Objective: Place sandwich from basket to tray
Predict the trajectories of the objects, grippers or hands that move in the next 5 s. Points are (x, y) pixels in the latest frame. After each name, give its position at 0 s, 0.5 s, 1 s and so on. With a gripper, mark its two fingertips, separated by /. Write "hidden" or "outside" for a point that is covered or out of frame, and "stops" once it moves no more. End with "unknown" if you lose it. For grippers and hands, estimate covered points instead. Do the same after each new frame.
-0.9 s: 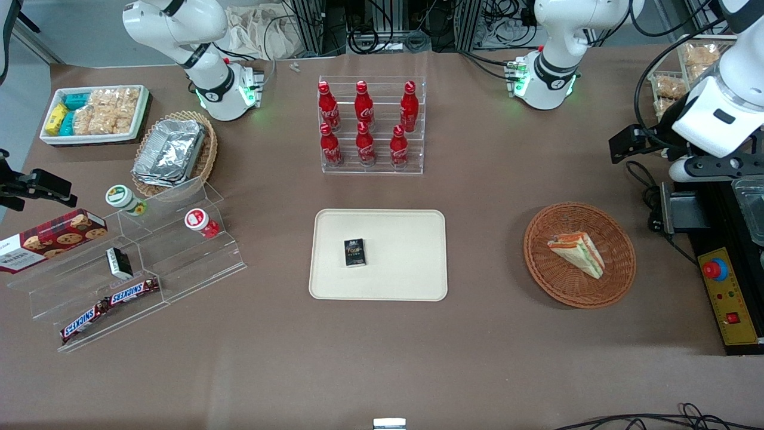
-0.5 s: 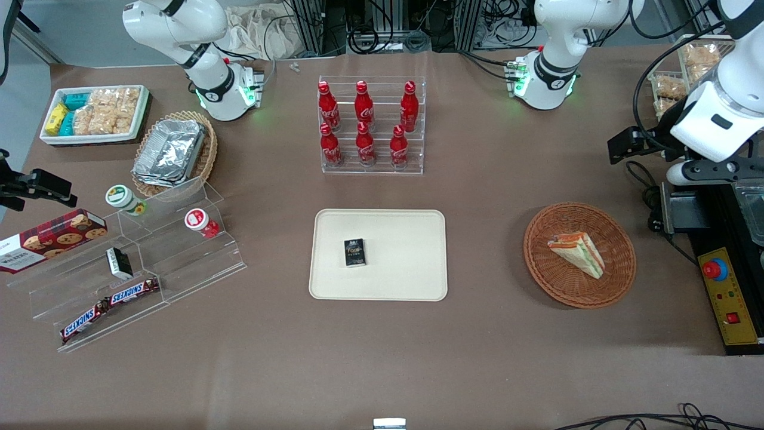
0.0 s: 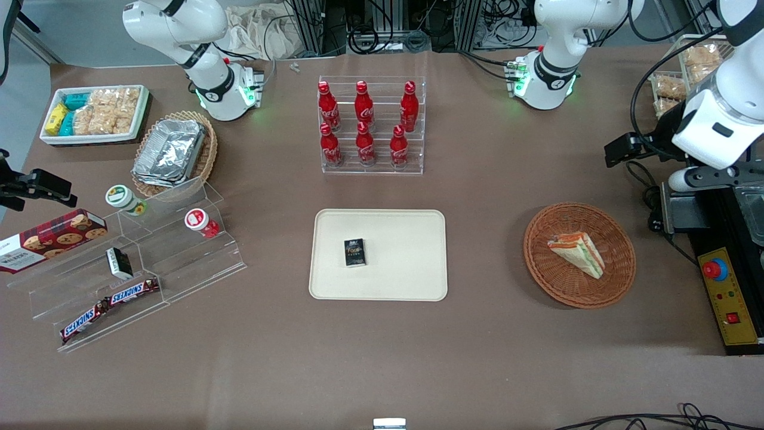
wrapped triangular sandwich: (579, 253) (579, 253) (579, 253) (579, 253) (579, 253) (579, 253) (579, 253) (580, 252) (580, 251) (583, 254) (585, 236)
gripper: (609, 171)/(657, 165) (610, 183)/(653, 169) (613, 203)/(649, 183) (602, 222)/(632, 199) (595, 235)/(621, 211) (589, 247)/(612, 222) (578, 256)/(599, 231) (572, 255)/(592, 231) (578, 253)/(589, 240) (582, 253)/(586, 248) (593, 230)/(598, 227)

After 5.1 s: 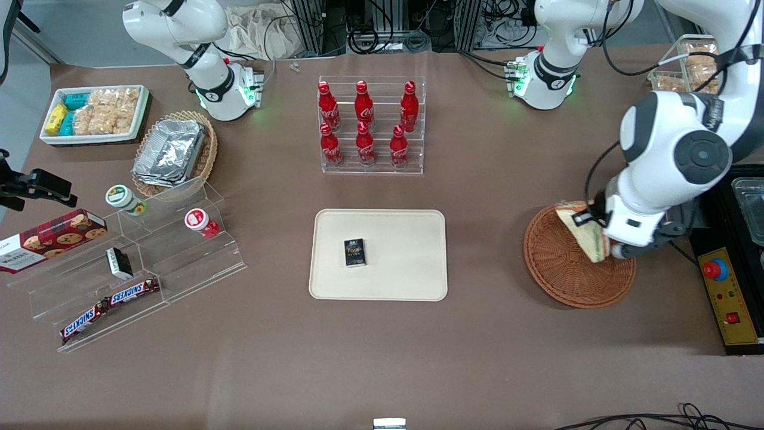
wrapped triangular sandwich: (586, 231) (521, 231) (468, 237) (443, 250) (431, 260) stops
gripper: (581, 224)/(588, 221) (518, 216)/(525, 216) (463, 218)/(469, 219) (440, 236)/(446, 237) (429, 248)/(435, 248) (423, 251)/(438, 251) (417, 261)/(452, 260) (447, 251)/(486, 246) (513, 226)/(556, 222) (577, 180)/(624, 173) (599, 159)/(647, 151)

